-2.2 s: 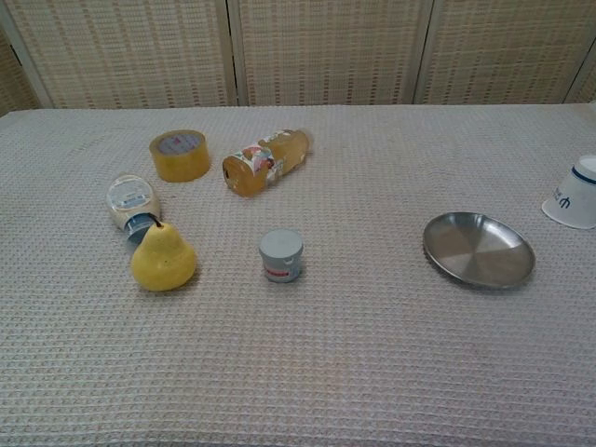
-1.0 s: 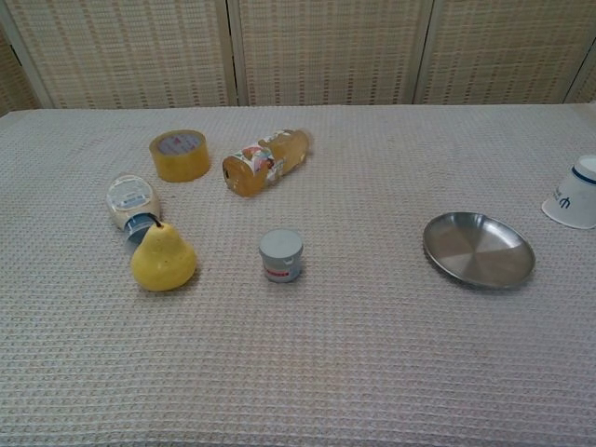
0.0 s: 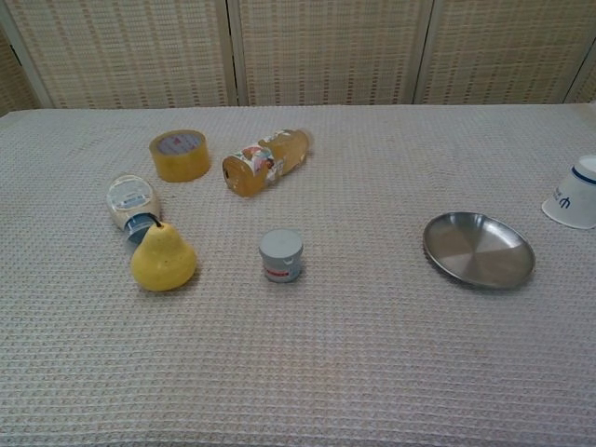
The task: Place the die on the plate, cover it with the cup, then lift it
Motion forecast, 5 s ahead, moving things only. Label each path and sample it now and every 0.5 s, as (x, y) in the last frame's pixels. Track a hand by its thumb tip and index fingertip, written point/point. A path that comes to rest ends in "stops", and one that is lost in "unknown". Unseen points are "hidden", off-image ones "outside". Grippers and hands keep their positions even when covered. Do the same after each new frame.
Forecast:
white die: hidden hidden hidden hidden hidden (547, 250) (506, 248) (484, 245) stops
right robot hand: outside outside outside outside outside (553, 259)/(545, 239) (519, 250)/(505, 225) (532, 218)/(517, 177) (571, 199)/(558, 143) (594, 195)/(587, 135) (594, 201)/(581, 150)

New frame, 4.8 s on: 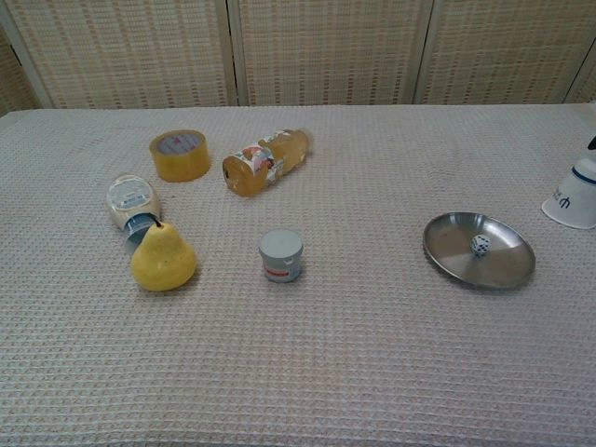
white die: (481, 245) (481, 245) (481, 245) (481, 245) (481, 245) (481, 245) (481, 245) (458, 260) (458, 260) hidden hidden
round metal plate: (479, 250) (479, 250) (479, 250) (479, 250) (479, 250) (479, 250) (479, 250) (453, 273) (453, 273) (457, 268) (451, 273)
white paper cup with blue stripe: (578, 194) (573, 192) (567, 191) (575, 194) (580, 197) (580, 197) (565, 192) (495, 212) (481, 217) (467, 233) (449, 242)
right robot hand: (594, 201)/(590, 148) (590, 200)/(568, 153) (575, 200)/(550, 154) (593, 195)/(569, 152) (594, 195)/(572, 154) (591, 199)/(575, 164) (569, 196)/(557, 161) (499, 217)/(481, 181) (488, 223)/(467, 185) (470, 237)/(449, 202) (444, 251)/(424, 220)

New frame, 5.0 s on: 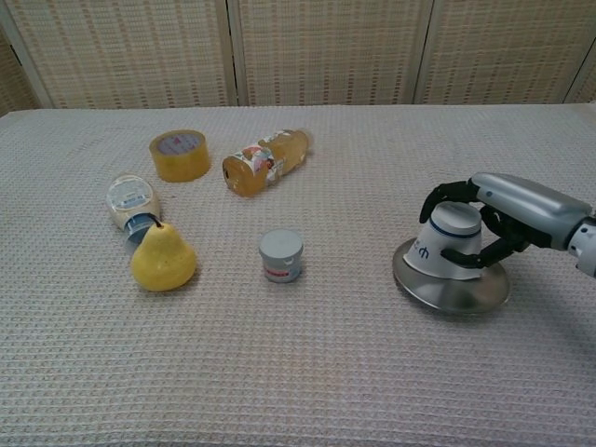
round metal plate: (451, 274) (453, 273) (446, 286) (449, 291) (463, 275) (456, 279) (464, 275) stops
white paper cup with blue stripe: (448, 242) (454, 238) (446, 250) (448, 252) (457, 240) (452, 250) (458, 237) (497, 209) (554, 196) (564, 213) (554, 217)
right robot hand: (442, 252)/(422, 221) (450, 249)/(429, 218) (442, 262)/(421, 231) (444, 263)/(423, 233) (452, 254)/(431, 224) (448, 264)/(426, 233) (453, 250)/(433, 220) (488, 224)/(470, 192) (547, 209)/(531, 177) (573, 228)/(548, 167) (576, 235)/(542, 142)

